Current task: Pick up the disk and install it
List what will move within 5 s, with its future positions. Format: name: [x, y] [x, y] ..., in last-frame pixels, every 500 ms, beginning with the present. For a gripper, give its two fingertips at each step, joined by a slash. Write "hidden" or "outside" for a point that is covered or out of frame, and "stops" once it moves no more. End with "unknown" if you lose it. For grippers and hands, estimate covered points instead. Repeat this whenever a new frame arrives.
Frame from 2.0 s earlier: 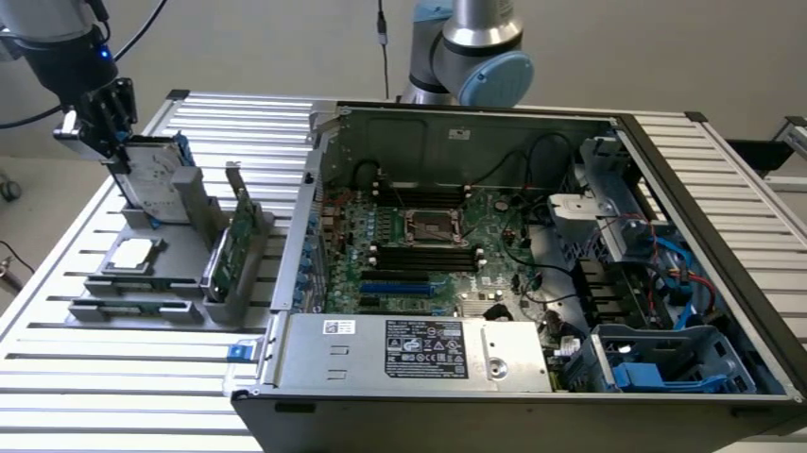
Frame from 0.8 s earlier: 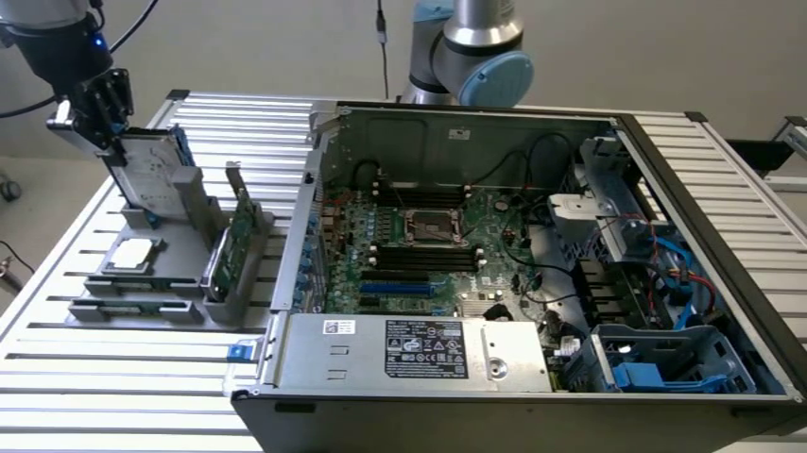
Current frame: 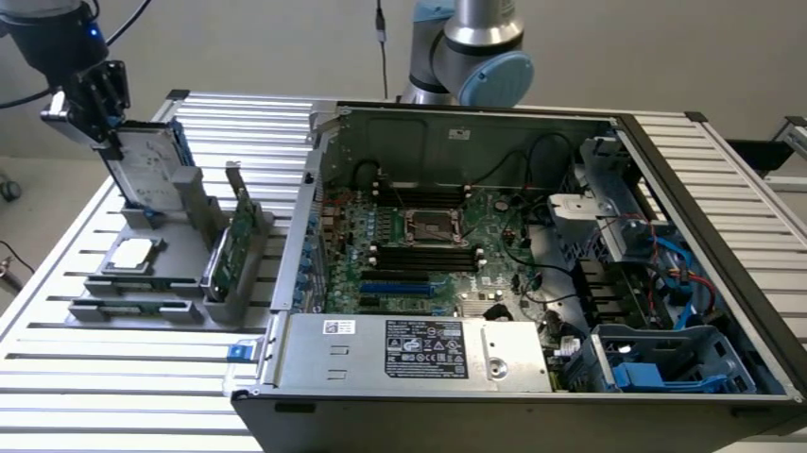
hard disk in blue caddy: [154, 170] [151, 164] [148, 157] [144, 144] [140, 131] [138, 119] [139, 108] [144, 100] [153, 93] [165, 86] [182, 81]
black two-finger gripper: [112, 159]/[120, 148] [108, 153]/[116, 143] [105, 147]/[112, 137] [99, 133]/[107, 124] [93, 119]/[101, 110] [88, 106]/[97, 97] [89, 94]/[98, 86] [95, 84]/[104, 77] [104, 76]/[113, 69] [116, 69]/[125, 62] [134, 64]/[142, 57]

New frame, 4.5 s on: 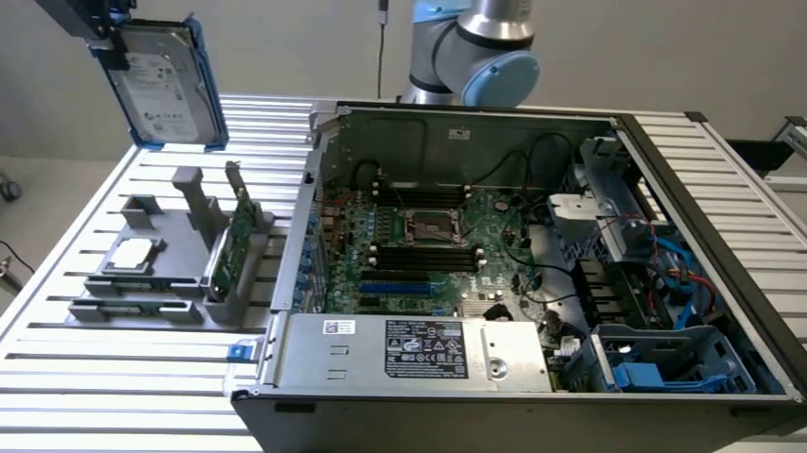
hard disk in blue caddy: [165, 86] [182, 81] [198, 77] [215, 73] [234, 71] [253, 69] [273, 69] [294, 68] [317, 69] [339, 73] [362, 77]
black two-finger gripper: [116, 69]/[125, 62] [134, 64]/[142, 57] [152, 60]/[160, 52] [171, 55]/[178, 48] [190, 52]/[197, 45] [210, 50]/[216, 42] [232, 49]/[237, 41] [253, 48]/[258, 40] [276, 50]/[280, 43] [300, 54]/[302, 46] [323, 59]/[325, 51]

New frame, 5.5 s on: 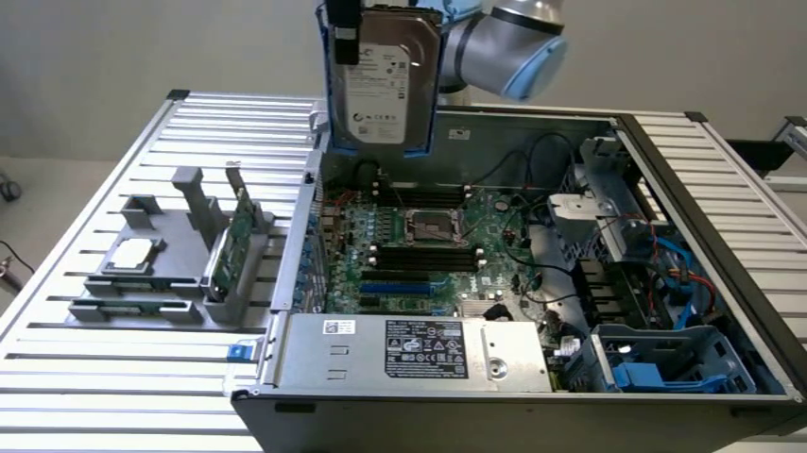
hard disk in blue caddy: [385, 82] [408, 86] [431, 92] [454, 98] [472, 106] [490, 114] [509, 123] [530, 134] [549, 144] [571, 157] [587, 169]
black two-finger gripper: [347, 64]/[348, 57] [372, 68]/[372, 60] [397, 74]/[396, 65] [420, 81]/[418, 72] [438, 90]/[436, 80] [457, 98]/[454, 89] [476, 108]/[473, 97] [497, 118]/[493, 107] [517, 129]/[512, 118] [537, 144]/[531, 131] [551, 158]/[545, 145]

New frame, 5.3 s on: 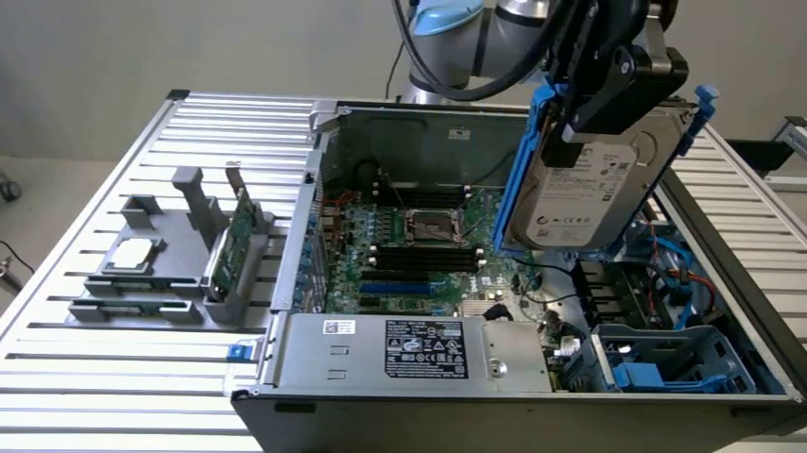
hard disk in blue caddy: [595, 176] [616, 193] [637, 210] [658, 226] [680, 237] [702, 247] [722, 259] [724, 267] stops
black two-finger gripper: [559, 166]/[552, 152] [578, 186]/[570, 171] [598, 205]/[590, 189] [620, 223]/[612, 206] [652, 232]/[643, 216] [685, 242]/[673, 225] [714, 253]/[703, 235] [721, 262]/[709, 244] [716, 268]/[705, 250] stops

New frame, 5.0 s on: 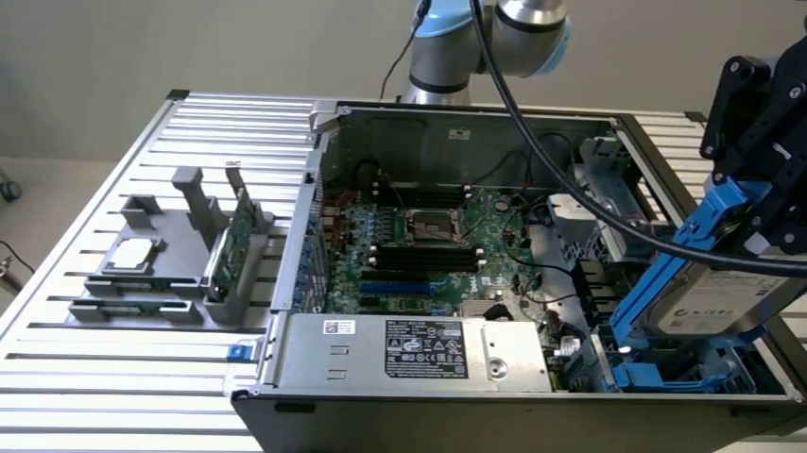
hard disk in blue caddy: [723, 273] [723, 277] [723, 280] [719, 279] [717, 279] [720, 281] [716, 285] [712, 289] [708, 291] stops
black two-finger gripper: [721, 269]/[710, 252] [722, 273]/[710, 255] [722, 276]/[710, 258] [718, 275]/[706, 257] [716, 274]/[705, 256] [719, 276]/[708, 259] [716, 280]/[704, 263] [712, 283]/[700, 266] [708, 286]/[697, 269] stops

